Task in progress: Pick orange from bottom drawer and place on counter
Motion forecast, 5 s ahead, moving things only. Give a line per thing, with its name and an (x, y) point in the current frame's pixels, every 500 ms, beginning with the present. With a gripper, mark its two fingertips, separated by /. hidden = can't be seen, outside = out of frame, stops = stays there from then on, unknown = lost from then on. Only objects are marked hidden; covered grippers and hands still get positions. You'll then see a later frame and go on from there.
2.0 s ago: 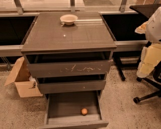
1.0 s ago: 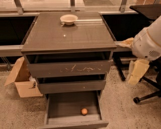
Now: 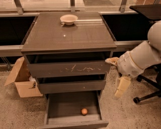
robot gripper: (105, 61)/(115, 99) (100, 71)/(110, 106) (96, 79)/(106, 111) (93, 85)/(101, 115) (93, 89)/(100, 118) (92, 91)/(99, 117) (91, 93)/(98, 118) (90, 95)/(96, 119) (90, 98)/(95, 119) (89, 98)/(93, 119) (88, 98)/(92, 119)

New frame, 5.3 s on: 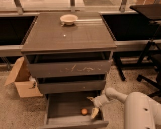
orange: (84, 111) (84, 111) (84, 111) (84, 111) (84, 111) (84, 109) (84, 108) (84, 107) (85, 107) (86, 106) (85, 104)
robot gripper: (87, 98)/(92, 119) (85, 97)/(90, 117) (84, 97)/(88, 116) (82, 98)/(86, 116) (81, 100)/(85, 116) (81, 103)/(83, 112) (80, 105)/(82, 111) (81, 104)/(83, 111) (82, 103)/(84, 111) (82, 103)/(85, 111) (81, 101)/(84, 109)

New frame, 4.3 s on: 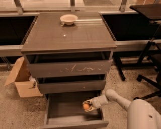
orange: (86, 107) (85, 105) (85, 103) (84, 102) (83, 99) (83, 90) (82, 84) (82, 77) (85, 65) (88, 58) (90, 51)
robot gripper: (83, 103)/(85, 111) (82, 102)/(84, 110) (81, 100)/(84, 108) (80, 99)/(83, 108) (79, 96)/(82, 105) (78, 87)/(81, 96) (76, 82)/(81, 91) (77, 75)/(81, 84) (80, 62)/(83, 72) (83, 54)/(85, 64) (86, 45)/(87, 57)

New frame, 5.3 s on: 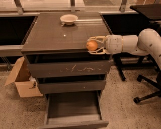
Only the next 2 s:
orange: (92, 46) (92, 38) (93, 30) (94, 31) (95, 32)
robot gripper: (88, 40)/(88, 51) (89, 33)/(89, 43) (90, 25)/(89, 35) (91, 26)/(90, 35) (92, 27)/(91, 36)

